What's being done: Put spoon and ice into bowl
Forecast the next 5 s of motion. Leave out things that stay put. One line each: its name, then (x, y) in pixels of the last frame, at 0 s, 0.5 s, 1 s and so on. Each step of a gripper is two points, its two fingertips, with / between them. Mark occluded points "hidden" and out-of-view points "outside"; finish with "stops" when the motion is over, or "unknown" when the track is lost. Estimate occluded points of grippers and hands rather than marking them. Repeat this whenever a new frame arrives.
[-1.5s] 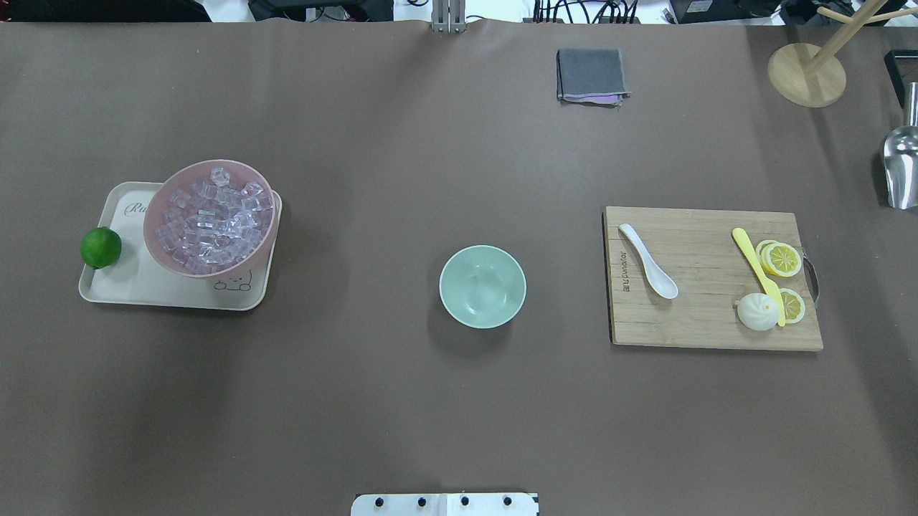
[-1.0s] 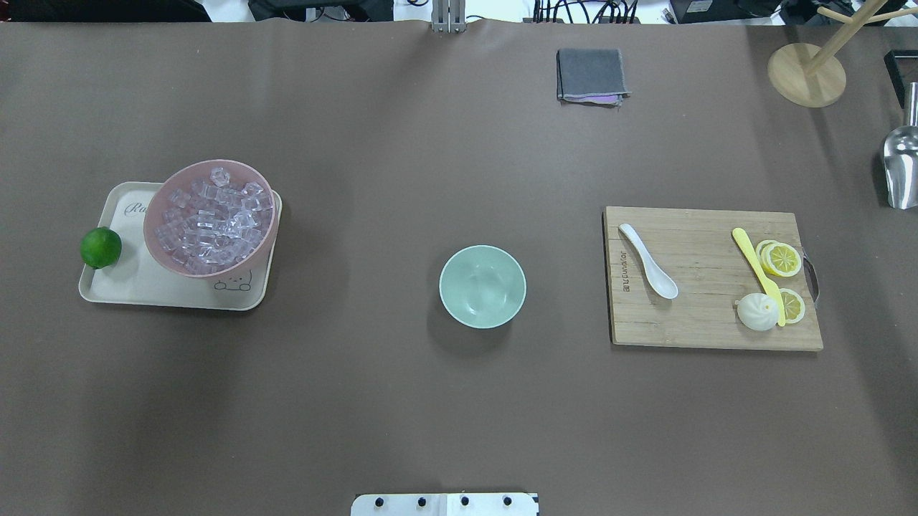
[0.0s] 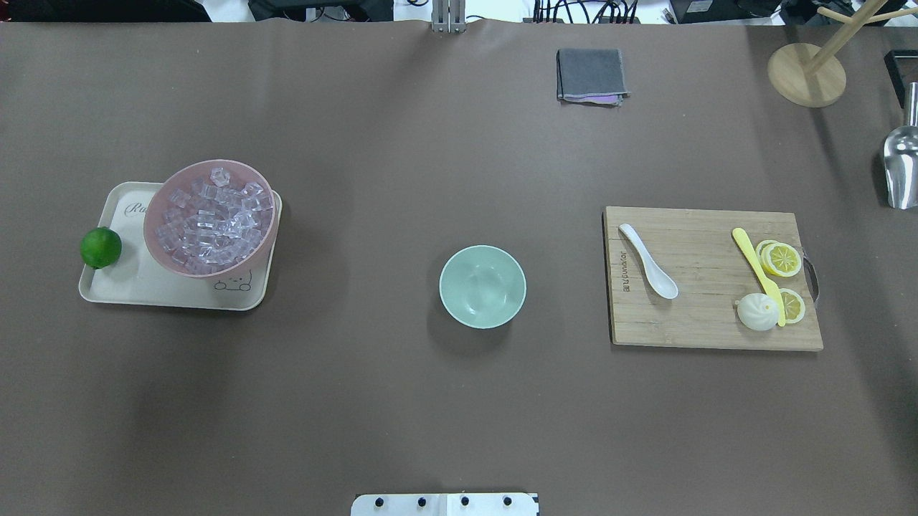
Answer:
robot's left gripper: outside outside outside (21, 126)/(66, 145) (141, 168)/(188, 184) (200, 206)/(243, 218) (223, 218)/(258, 228) (227, 218)/(253, 226) (231, 217)/(255, 223) stops
robot's right gripper: outside outside outside (841, 172)/(896, 154) (746, 189)/(803, 177) (706, 200)/(764, 194) stops

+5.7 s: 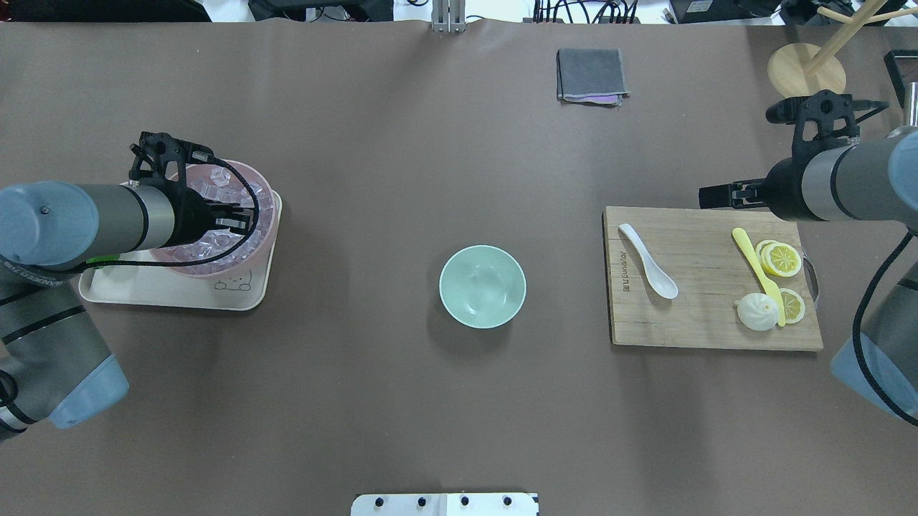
clear ice cube: (247, 219) (270, 209) (340, 211) (395, 246) (449, 281) (468, 291) (479, 296) (475, 293) (469, 288) stops
robot's left gripper: (242, 212)/(255, 215) (254, 203)/(267, 206) (333, 211)/(346, 212) (425, 265)/(438, 265) (441, 278)/(455, 278) (450, 280)/(463, 280) (450, 283)/(478, 283) (424, 260)/(479, 261) (271, 190)/(329, 197) outside/(53, 147) outside
robot's right gripper: (703, 200)/(761, 194) (702, 200)/(760, 195) (700, 202)/(758, 197) (697, 206)/(754, 200) (693, 209)/(750, 202) (691, 210)/(749, 204) (688, 209)/(746, 203) (676, 210)/(733, 203) (660, 214)/(716, 207) (646, 219)/(702, 212) (625, 225)/(678, 214)

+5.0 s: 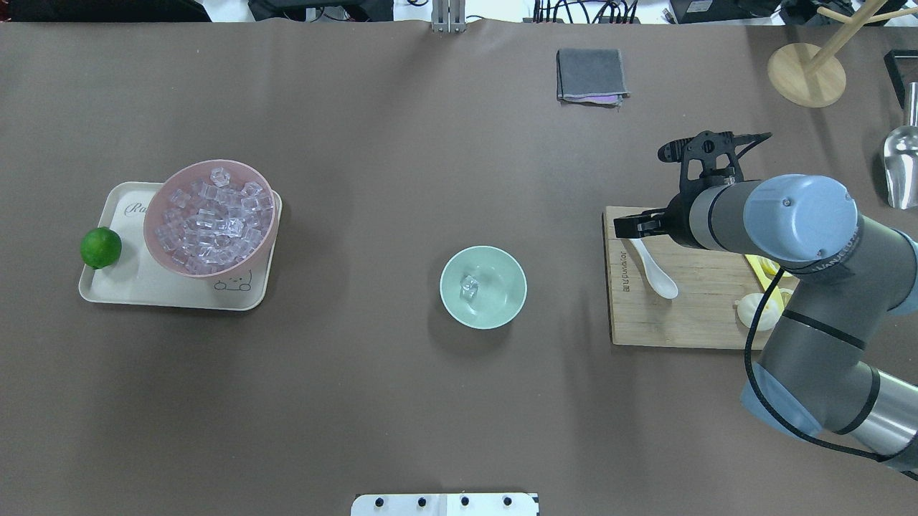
white soup spoon: (653, 267) (653, 267) (653, 267) (653, 267) (653, 267) (652, 267) (627, 266) (599, 266) hidden hidden hidden
robot's right gripper: (625, 224)/(679, 214) (626, 237)/(674, 212) (624, 243)/(667, 221) (622, 245)/(659, 230) (623, 249)/(653, 237) (628, 249)/(647, 241) (626, 243)/(635, 240) (597, 240)/(606, 241) (546, 255)/(555, 260) (508, 252)/(516, 258) (505, 246)/(513, 253)

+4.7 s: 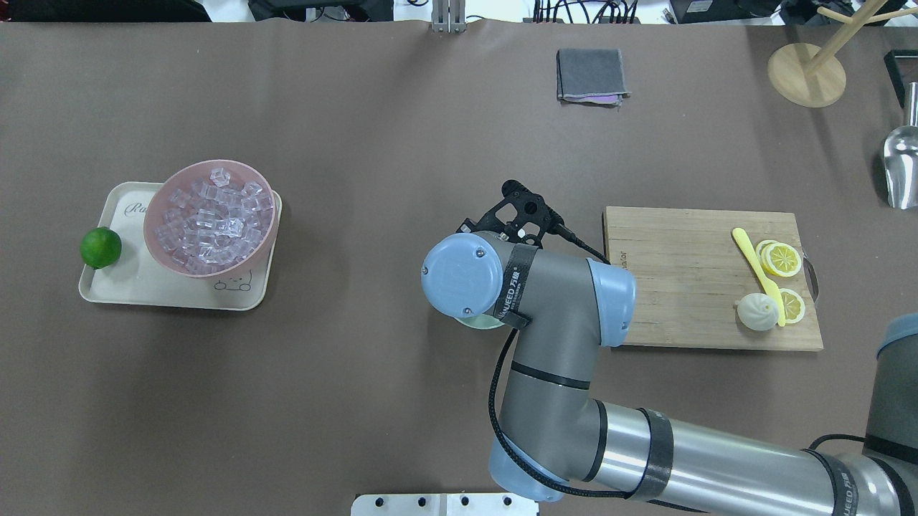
robot's right gripper: (504, 248)/(511, 255) (509, 242)/(518, 249) (493, 220)/(540, 245) (531, 181)/(589, 196) (664, 158)/(726, 154) (845, 152)/(905, 133) outside outside outside outside outside

